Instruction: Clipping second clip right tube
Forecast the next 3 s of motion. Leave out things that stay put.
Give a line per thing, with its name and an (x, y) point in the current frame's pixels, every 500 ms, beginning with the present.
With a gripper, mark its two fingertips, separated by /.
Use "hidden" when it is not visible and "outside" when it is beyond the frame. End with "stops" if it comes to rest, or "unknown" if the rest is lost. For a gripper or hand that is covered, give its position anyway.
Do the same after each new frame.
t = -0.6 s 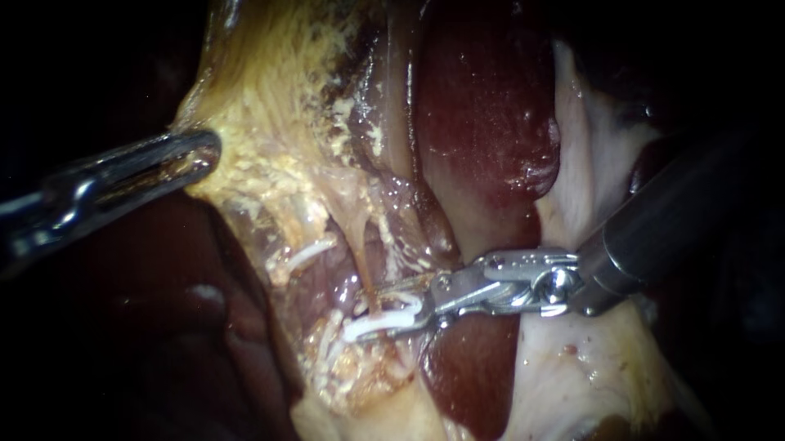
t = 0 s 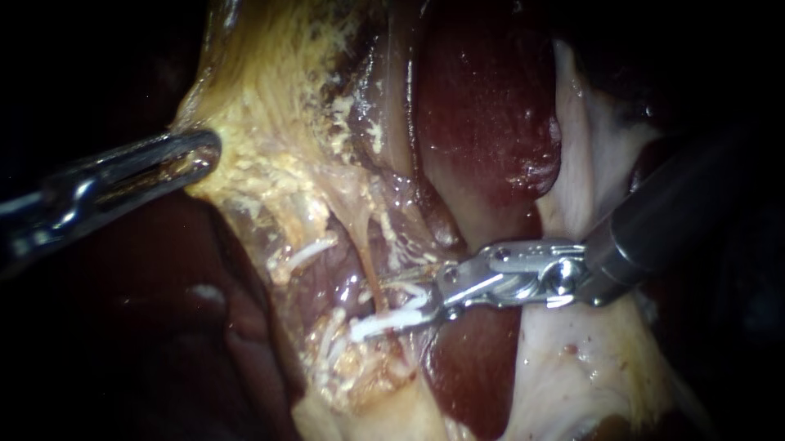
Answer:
white surgical clip: (396, 305) (417, 287) (437, 269) (457, 251) (407, 272) (370, 300) (368, 304)
right gripper: (364, 288)/(361, 338) (383, 265)/(382, 322) (402, 243)/(403, 305) (421, 220)/(424, 289) (373, 246)/(370, 305) (339, 279)/(337, 332) (336, 284)/(336, 336)

